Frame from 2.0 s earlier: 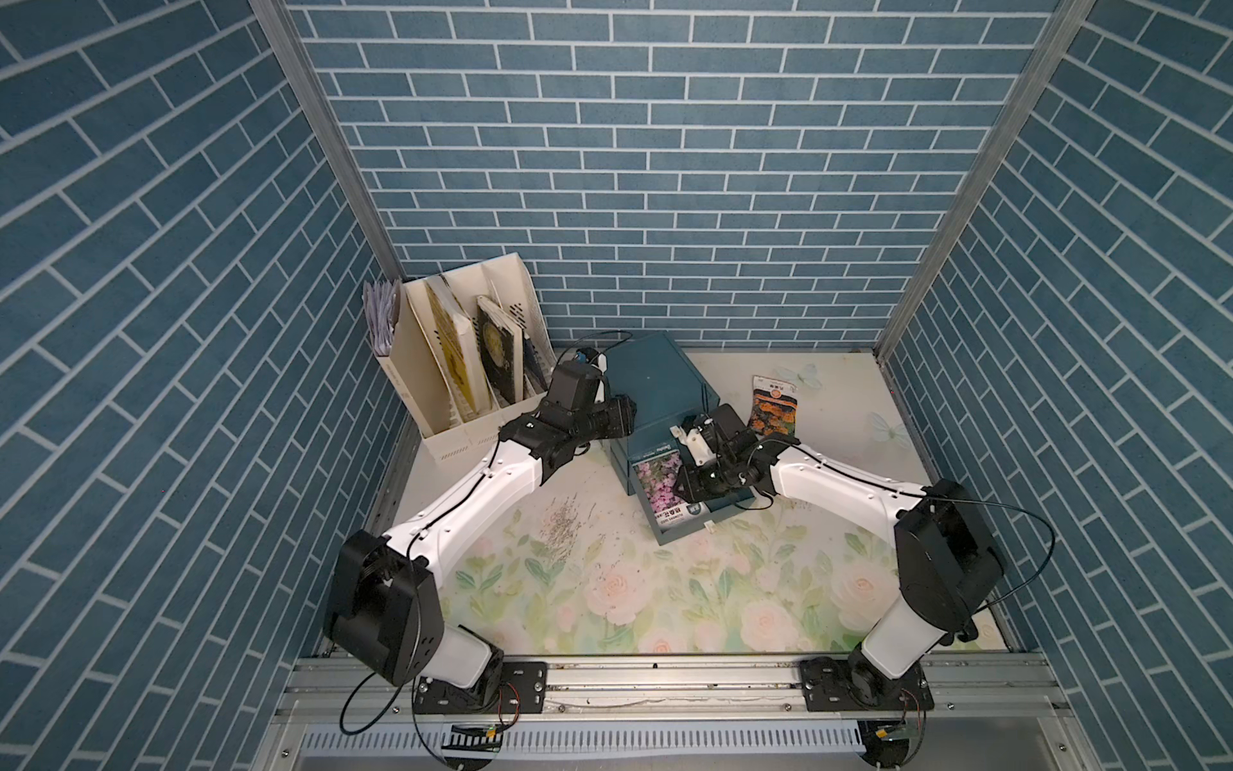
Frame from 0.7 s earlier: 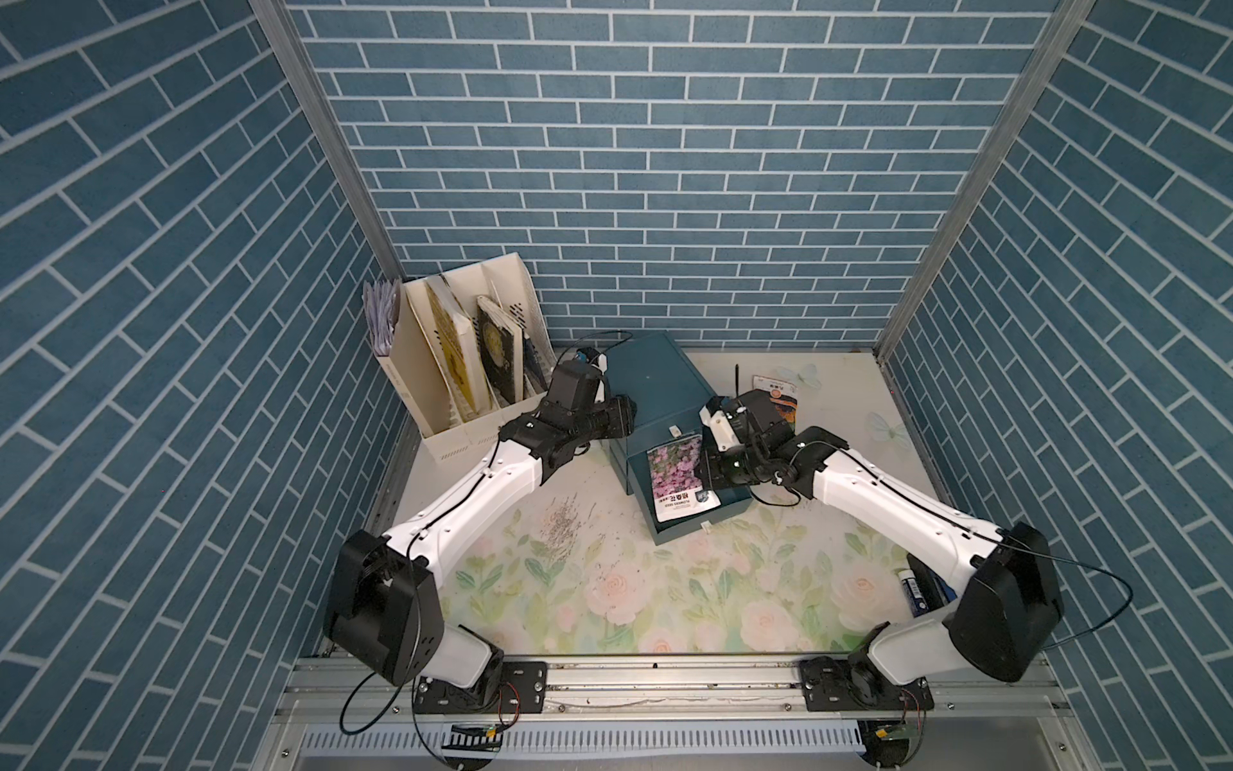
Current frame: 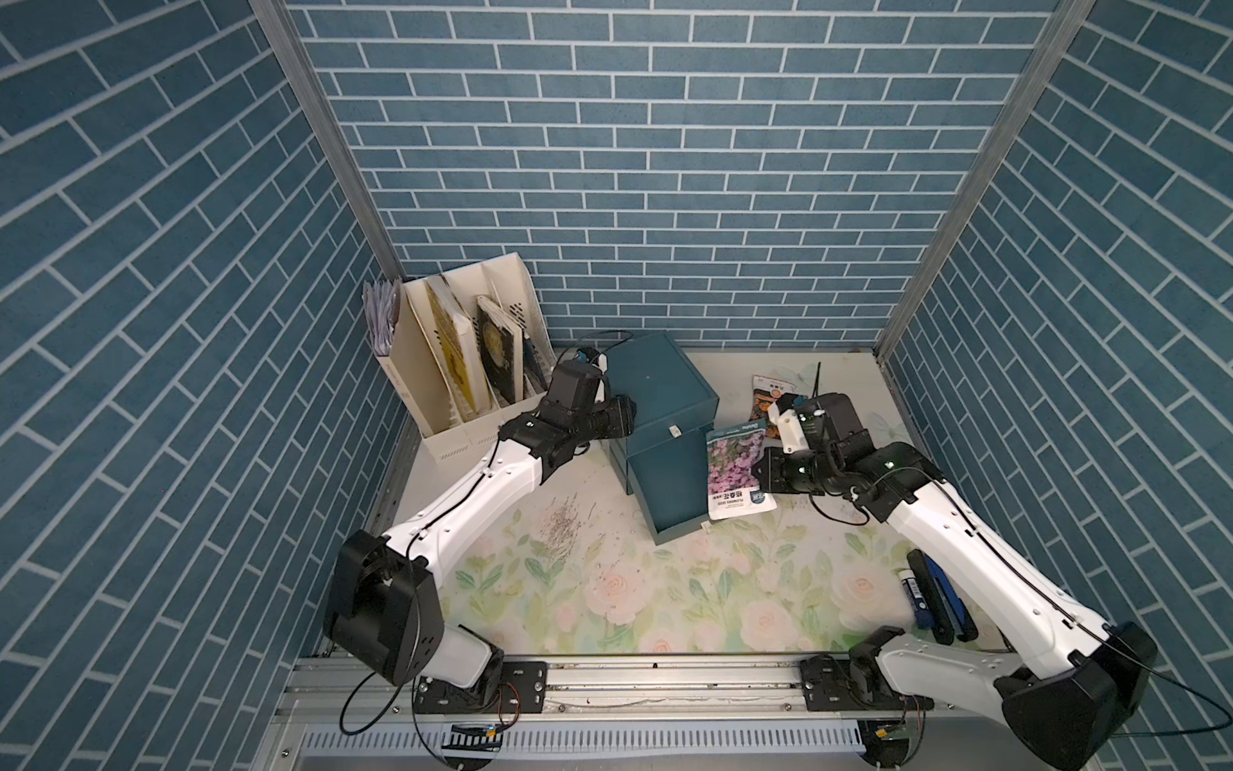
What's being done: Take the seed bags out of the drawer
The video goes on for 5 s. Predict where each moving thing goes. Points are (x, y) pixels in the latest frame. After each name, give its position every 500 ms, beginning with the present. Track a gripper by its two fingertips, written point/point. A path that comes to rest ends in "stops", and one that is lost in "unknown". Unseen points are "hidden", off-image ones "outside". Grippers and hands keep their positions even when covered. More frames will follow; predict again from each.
purple flower seed bag: (738, 470) (794, 453) (790, 455) (784, 470) stops
right gripper: (757, 476)/(755, 468) (811, 463)/(811, 455) (805, 461)/(805, 453) (798, 473)/(798, 465) (797, 484)/(798, 474) (774, 496)/(778, 483) (752, 507)/(759, 492) (730, 522)/(739, 506) (708, 551)/(718, 537) (699, 541)/(705, 529) (694, 533)/(699, 521)

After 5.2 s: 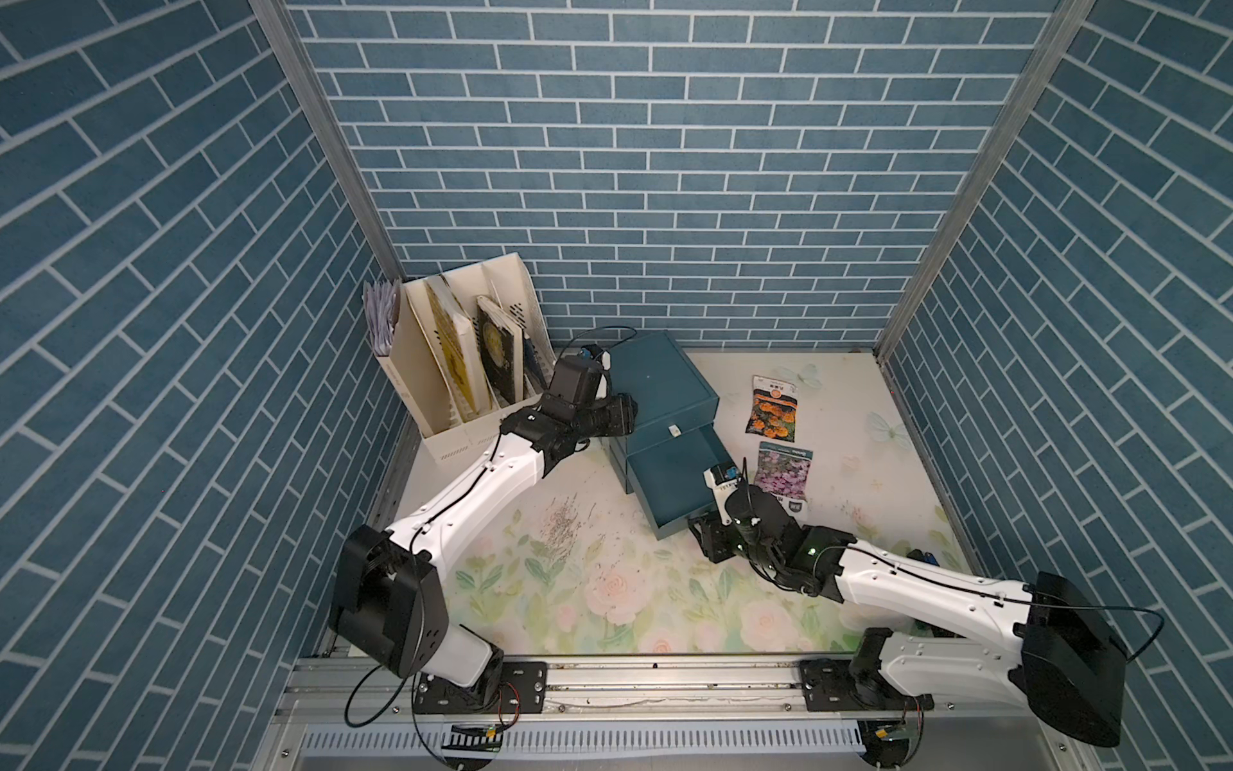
teal drawer with white tab: (684, 476) (673, 456) (665, 441) (660, 435) stops
right gripper: (692, 530)/(697, 518) (684, 498)/(689, 488) (677, 478)/(683, 468) (672, 472)/(678, 462) (671, 480)/(676, 469) (671, 488)/(675, 477) (670, 487)/(675, 476) (669, 480)/(676, 470) stops

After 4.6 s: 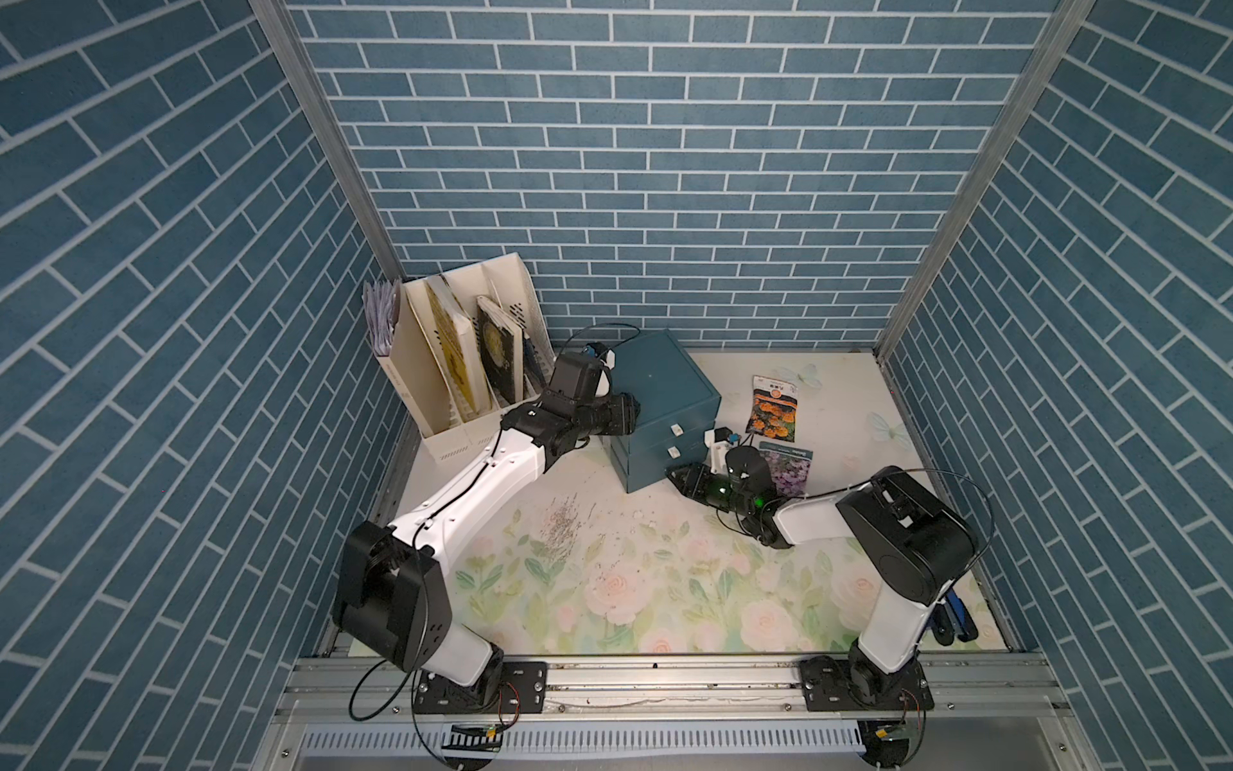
green seed bag: hidden hidden hidden hidden (652, 465) (656, 480) (659, 492) (662, 500) stops
teal drawer with white tab: (655, 447) (655, 447) (655, 447) (656, 450) (660, 463) (665, 479) (668, 492) (672, 501) stops
right gripper: (669, 474)/(674, 468) (669, 474)/(674, 470) (669, 473)/(674, 469) (669, 476)/(674, 472) (670, 494)/(676, 490) (676, 515)/(680, 512) (680, 533)/(684, 529) (685, 545)/(688, 542) (686, 549)/(690, 540) (680, 517)/(679, 503) (676, 511)/(674, 497)

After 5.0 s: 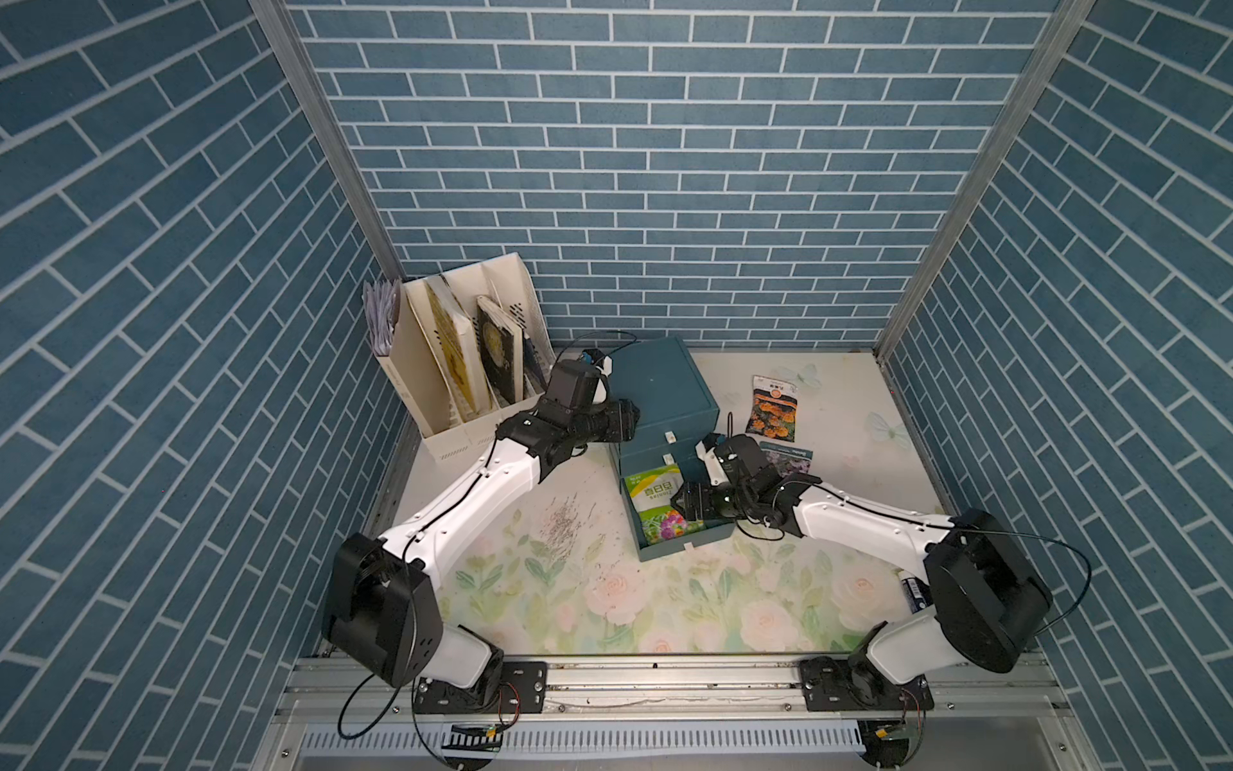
green seed bag: (665, 503) (665, 503) (662, 503) (659, 503) (658, 502) (659, 501) (673, 496) (721, 483) (790, 470) (844, 476) (852, 486)
right gripper: (676, 511)/(674, 497) (671, 509)/(673, 496) (666, 513)/(668, 500) (669, 512)/(670, 501) (671, 509)/(671, 499) (674, 505)/(674, 496) (692, 500)/(692, 491) (739, 492)/(739, 483) (801, 480)/(803, 473) (849, 480)/(851, 472) (859, 486)/(861, 477)

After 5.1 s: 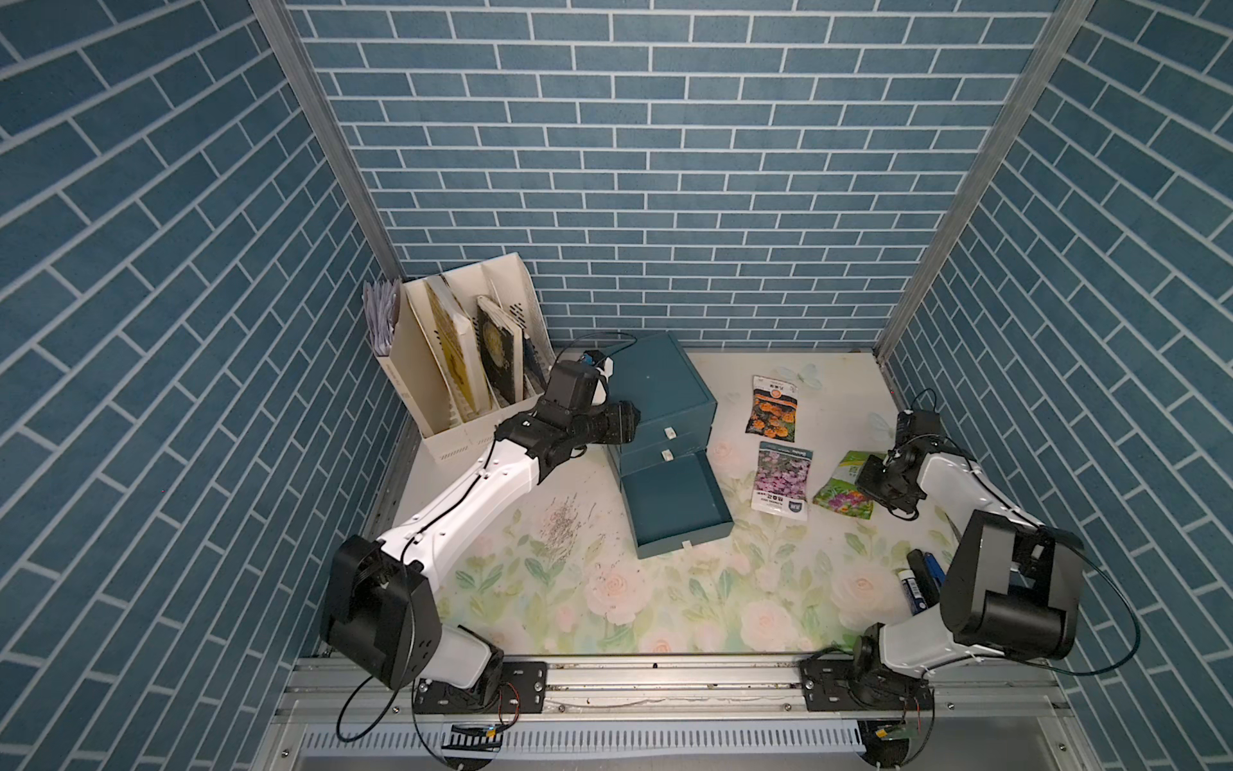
teal drawer with white tab: (674, 503) (674, 503) (674, 503) (674, 503) (674, 503) (674, 503) (672, 496) (669, 487) (664, 474) (658, 462) (655, 454)
right gripper: (859, 488)/(861, 478) (836, 480)/(841, 465) (782, 488)/(789, 471) (722, 532)/(729, 516) (680, 561)/(690, 547) (676, 555)/(686, 544) (671, 543)/(681, 532) (667, 530)/(677, 522) (665, 511)/(674, 504) (660, 494)/(670, 487) (656, 487)/(665, 479)

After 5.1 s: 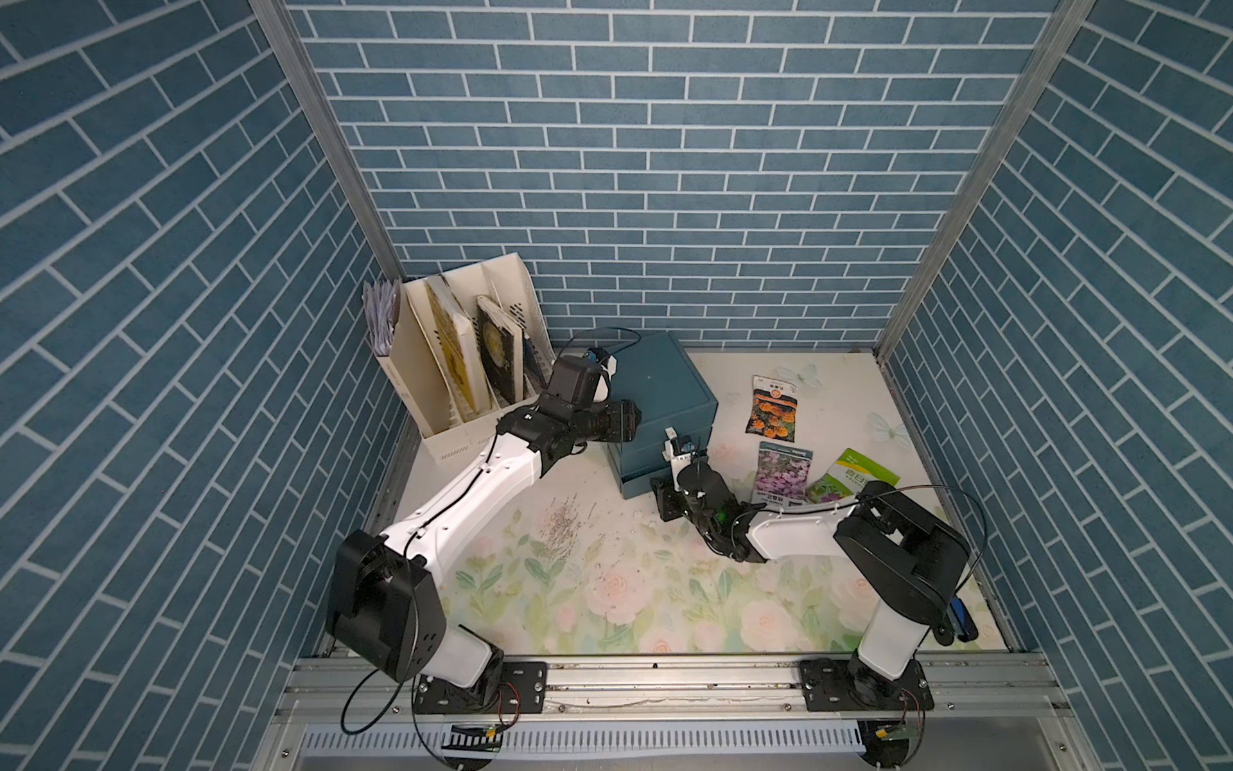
left gripper: (636, 414)/(597, 387) (636, 414)/(597, 387) (636, 414)/(597, 387) (636, 414)/(597, 387) (633, 411)/(594, 385) (629, 403)/(588, 382) (606, 403)/(561, 389) (578, 408)/(527, 400) (553, 416)/(494, 417) (537, 434)/(470, 447) (532, 437)/(468, 451)
right gripper: (655, 486)/(665, 478) (653, 484)/(663, 476) (650, 480)/(659, 472) (654, 483)/(664, 475) (672, 482)/(685, 473) (712, 471)/(733, 463) (760, 457)/(787, 453) (807, 439)/(843, 444) (826, 437)/(874, 448) (826, 439)/(880, 453) (828, 441)/(884, 457)

